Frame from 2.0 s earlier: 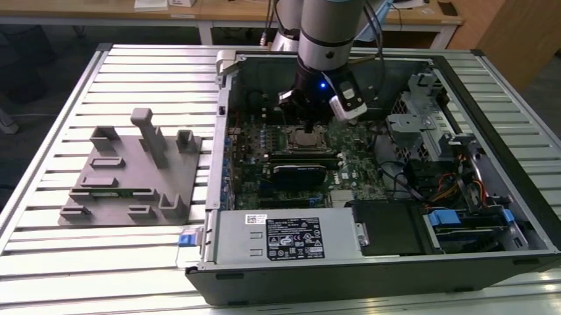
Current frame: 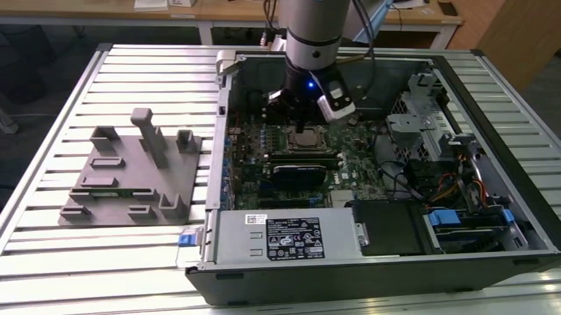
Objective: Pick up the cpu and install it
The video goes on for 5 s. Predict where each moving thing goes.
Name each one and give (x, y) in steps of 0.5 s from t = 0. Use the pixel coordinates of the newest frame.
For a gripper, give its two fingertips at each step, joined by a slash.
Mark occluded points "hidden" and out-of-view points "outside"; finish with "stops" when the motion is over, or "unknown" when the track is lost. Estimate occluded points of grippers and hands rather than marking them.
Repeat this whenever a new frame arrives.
gripper: (298, 134)/(297, 134) (289, 134)/(288, 134) (284, 134)/(284, 134) (283, 130)/(283, 130) (283, 126)/(283, 126) (282, 121)/(282, 121) (277, 120)/(277, 120) (274, 116)/(274, 116) (274, 112)/(273, 112) stops

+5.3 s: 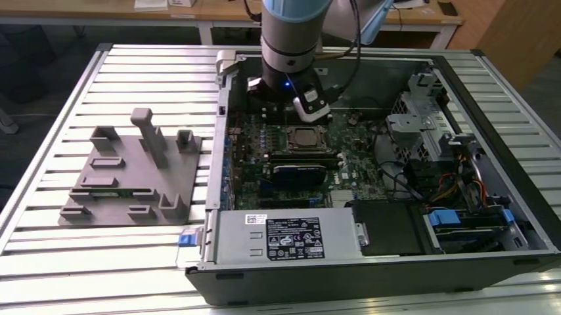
thin metal socket lever: (282, 117) (287, 116) (292, 117) (299, 120) stops
gripper: (279, 112)/(278, 112) (283, 112)/(283, 112) (287, 112)/(287, 112) (288, 112)/(288, 112) (289, 112)/(288, 112) (290, 112)/(290, 112) (292, 114)/(292, 114) (293, 117)/(293, 117) (296, 118)/(296, 118) (300, 118)/(300, 118) (304, 119)/(303, 119)

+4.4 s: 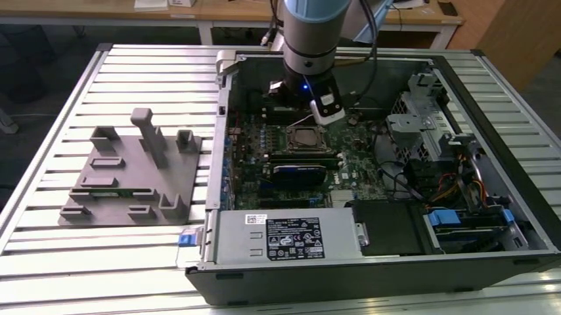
gripper: (299, 118)/(299, 118) (303, 119)/(303, 119) (306, 120)/(306, 120) (306, 120)/(306, 120) (306, 119)/(305, 119) (305, 117)/(305, 117) (305, 117)/(305, 117) (306, 118)/(306, 118) (308, 118)/(308, 118) stops

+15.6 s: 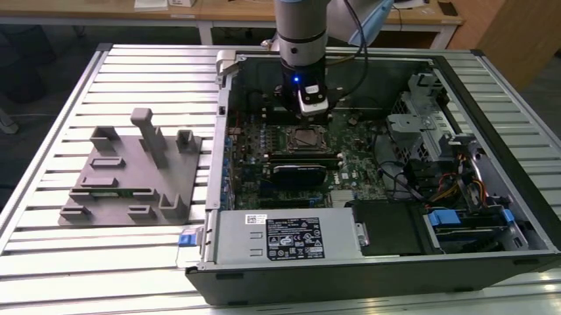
gripper: (304, 129)/(304, 129) (302, 131)/(302, 131) (302, 131)/(302, 131) (304, 133)/(303, 133) (305, 135)/(304, 135) (305, 136)/(305, 136) (305, 139)/(305, 139) (306, 140)/(305, 140) (306, 139)/(306, 139) (306, 136)/(306, 136) (307, 134)/(307, 134)

